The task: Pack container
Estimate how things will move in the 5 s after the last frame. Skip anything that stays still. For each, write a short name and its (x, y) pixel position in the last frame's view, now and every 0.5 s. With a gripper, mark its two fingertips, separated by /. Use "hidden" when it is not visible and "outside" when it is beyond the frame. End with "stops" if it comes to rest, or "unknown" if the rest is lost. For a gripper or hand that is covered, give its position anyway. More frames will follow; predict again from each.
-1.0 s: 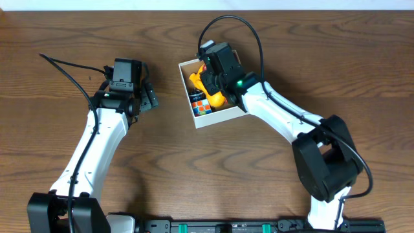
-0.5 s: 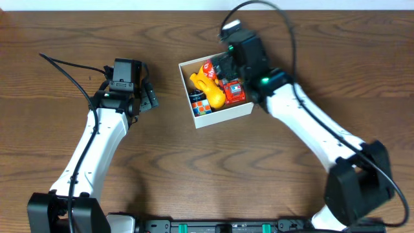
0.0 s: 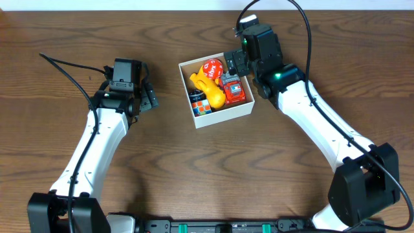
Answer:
robot's left gripper: (114, 105)/(145, 95) (114, 105)/(145, 95) (114, 105)/(145, 95) (114, 105)/(145, 95) (114, 105)/(145, 95) (114, 105)/(145, 95) (114, 105)/(145, 95) (114, 105)/(145, 95) (107, 100)/(140, 89) (58, 144)/(99, 128) (75, 166)/(111, 153)
robot's right gripper: (231, 52)/(263, 41) (232, 56)/(264, 45) (287, 47)/(338, 35) (328, 124)/(374, 124) (307, 126)/(344, 127) (302, 130)/(338, 130) stops

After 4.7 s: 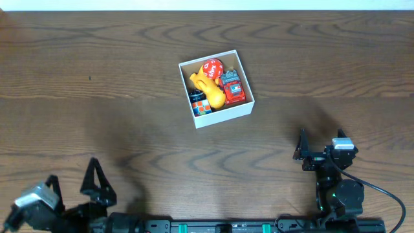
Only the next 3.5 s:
robot's left gripper: (56, 170)/(96, 156) (87, 146)/(120, 133) (95, 138)/(124, 125) (97, 138)/(128, 127) (103, 134)/(137, 129) stops

